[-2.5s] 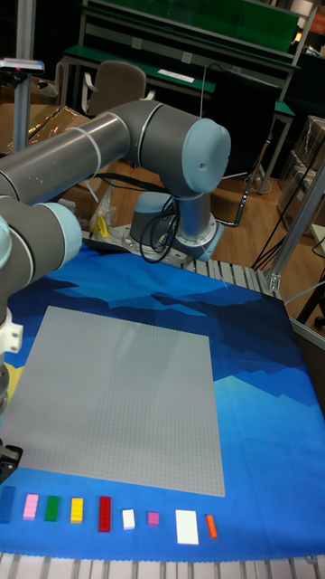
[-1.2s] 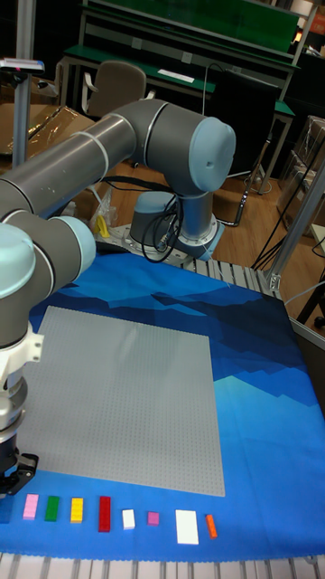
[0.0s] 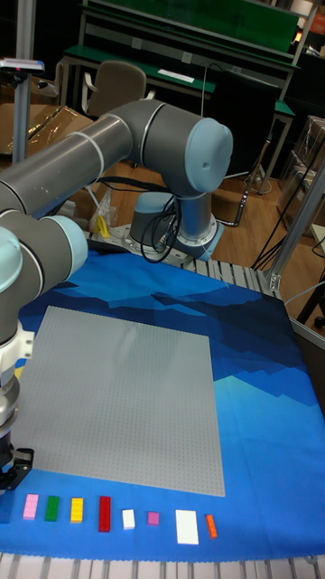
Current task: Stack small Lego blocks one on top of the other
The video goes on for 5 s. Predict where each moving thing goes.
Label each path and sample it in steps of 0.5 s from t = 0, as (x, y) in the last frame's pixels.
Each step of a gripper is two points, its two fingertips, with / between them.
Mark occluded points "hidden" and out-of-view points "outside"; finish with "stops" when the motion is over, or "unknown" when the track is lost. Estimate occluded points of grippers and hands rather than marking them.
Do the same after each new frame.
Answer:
black two-finger gripper: (0, 494)/(0, 500) (0, 495)/(0, 501) (0, 496)/(0, 502) (0, 497)/(0, 503) (0, 497)/(0, 504) (0, 498)/(0, 504) (0, 499)/(0, 505) (0, 498)/(0, 504) (0, 499)/(0, 505) (0, 502)/(0, 508) (0, 503)/(0, 509)

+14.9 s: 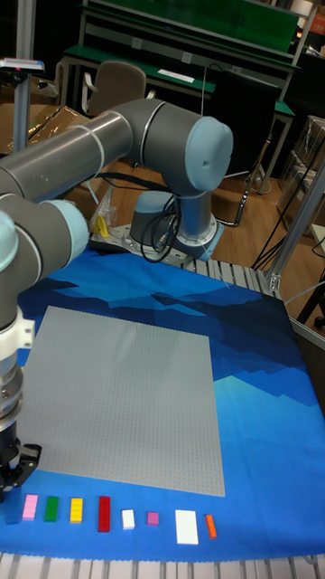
black Lego plate: hidden hidden (16, 478) (20, 477) (26, 476) (29, 475) (33, 472) (37, 469) (42, 463) (48, 455) (53, 448)
black two-finger gripper: (0, 497)/(1, 502) (0, 491)/(12, 497) (0, 485)/(25, 490) (5, 483)/(33, 488) (12, 482)/(39, 487) (14, 481)/(41, 486) (18, 478)/(45, 483) (23, 475)/(49, 480) (28, 468)/(54, 473) (34, 460)/(59, 465) (40, 453)/(64, 457)

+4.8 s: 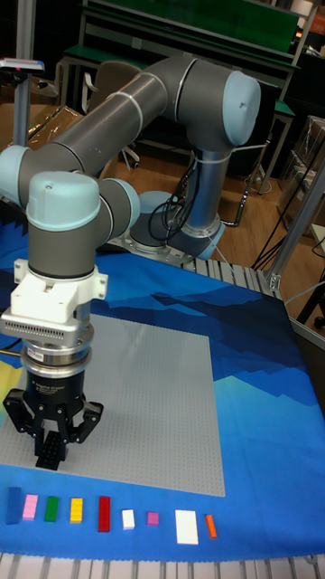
black Lego plate: (51, 450) (56, 444) (56, 439) (56, 433) (56, 427) (56, 429) (55, 430) (55, 432) (57, 432) (58, 433) (60, 433)
black two-finger gripper: (38, 455)/(62, 460) (43, 449)/(67, 453) (43, 443)/(67, 448) (44, 438)/(67, 442) (44, 432)/(68, 436) (43, 434)/(67, 438) (43, 436)/(66, 439) (43, 437)/(67, 440) (45, 437)/(68, 440) (46, 438)/(70, 441) (47, 438)/(71, 441)

